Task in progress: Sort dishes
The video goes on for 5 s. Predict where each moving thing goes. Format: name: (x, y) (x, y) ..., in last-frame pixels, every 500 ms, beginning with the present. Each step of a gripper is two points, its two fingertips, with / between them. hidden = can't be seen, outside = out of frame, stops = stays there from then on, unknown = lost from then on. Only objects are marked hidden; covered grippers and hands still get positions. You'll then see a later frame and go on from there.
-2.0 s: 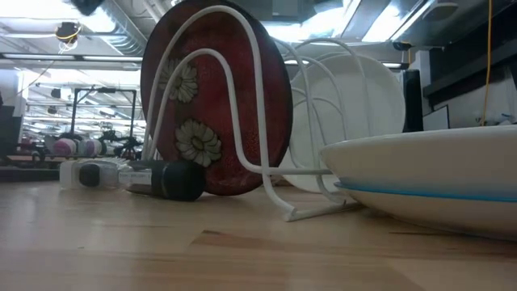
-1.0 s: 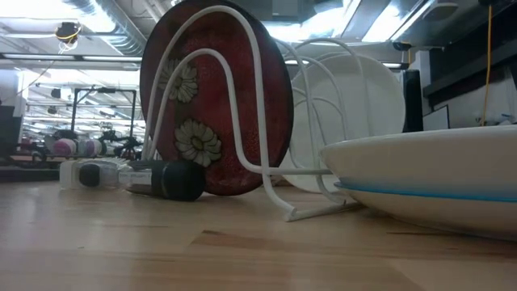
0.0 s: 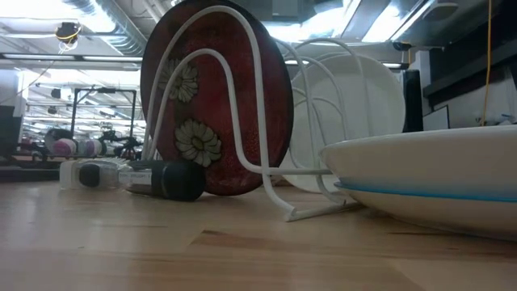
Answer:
white deep plate: (485, 166) (485, 166) (485, 166) (485, 166) (485, 166) (460, 136) (444, 97) (459, 69) (428, 22) (338, 6) (312, 7)
blue patterned plate: (497, 209) (497, 209) (497, 209) (497, 209) (497, 209) (459, 201) stops
red floral plate: (217, 96) (217, 96) (217, 96) (217, 96) (217, 96) (203, 100) (203, 100) (203, 100) (203, 100) (203, 100) (209, 102)
cream plate: (340, 124) (340, 124) (340, 124) (340, 124) (340, 124) (322, 124) stops
robot's left gripper: outside outside outside/(396, 4) (395, 133)/(383, 165) (378, 167)/(367, 193) (385, 157)/(385, 158) (442, 75)/(442, 75) outside outside outside outside

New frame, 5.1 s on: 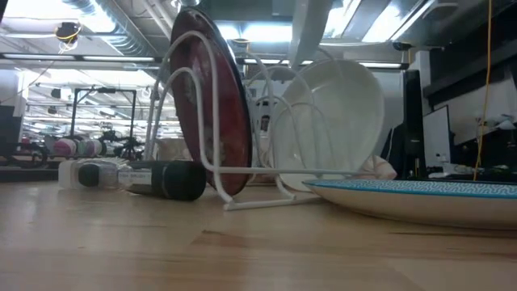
white deep plate: (311, 8) (309, 29) (306, 50) (309, 86) (309, 122) (309, 122) (307, 125) (304, 128) stops
white wire dish rack: (263, 130) (270, 132) (277, 133) (283, 134) (288, 134) stops
red floral plate: (211, 102) (216, 107) (220, 112) (225, 118) (227, 120) stops
cream plate: (326, 125) (329, 126) (332, 127) (335, 128) (339, 128) stops
robot's left gripper: outside outside outside (318, 21)/(318, 21) (317, 63)/(318, 62) (318, 67)/(326, 61) (330, 43)/(342, 34) outside outside (412, 66)/(438, 57) (366, 129)/(386, 141)
robot's right gripper: outside (453, 28)/(442, 20) (471, 52)/(452, 44) (476, 56)/(455, 48) (478, 57)/(455, 49) (479, 57)/(456, 49) (479, 58)/(456, 50) (500, 66)/(469, 59) outside/(515, 65) outside outside

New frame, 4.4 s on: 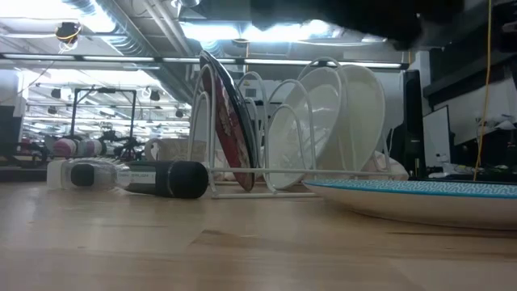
blue patterned plate: (459, 201) (459, 201) (459, 201) (459, 201) (447, 166) (442, 121) (431, 65) (373, 18) (347, 7) (324, 5) (297, 34)
robot's left gripper: (414, 33)/(444, 15) (363, 126)/(383, 136) (363, 159)/(362, 192) (359, 192)/(351, 229) (376, 202)/(376, 205) (458, 99)/(458, 99) outside outside outside outside outside

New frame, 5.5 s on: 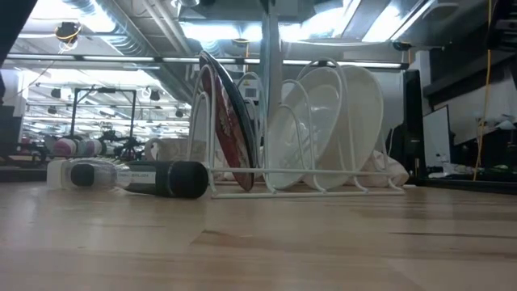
blue patterned plate: (271, 71) (267, 115) (262, 121) (265, 122) (267, 128) stops
robot's left gripper: (268, 9)/(268, 9) (264, 65)/(264, 65) (256, 70)/(264, 68) (238, 46)/(252, 42) outside outside (140, 56)/(149, 56) (137, 115)/(146, 113) (160, 123)/(164, 125) (143, 120)/(143, 118) (145, 74)/(145, 72)
robot's right gripper: outside outside outside outside outside outside outside (491, 9)/(464, 19) (478, 29)/(456, 38) (471, 30)/(451, 39) (473, 19)/(454, 25)

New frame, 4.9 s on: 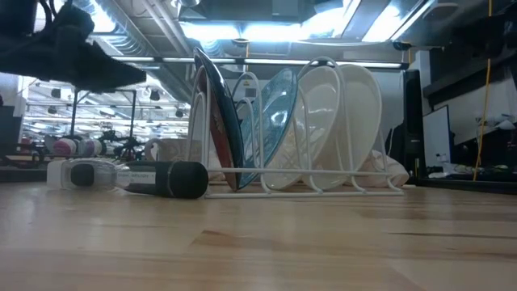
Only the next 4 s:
robot's left gripper: (147, 82)/(146, 80) (140, 64)/(141, 62) (140, 76)/(140, 74) stops
robot's right gripper: (475, 20)/(455, 26) (470, 21)/(452, 26) (460, 29)/(446, 33) (461, 45)/(447, 44) (461, 57)/(447, 53) stops

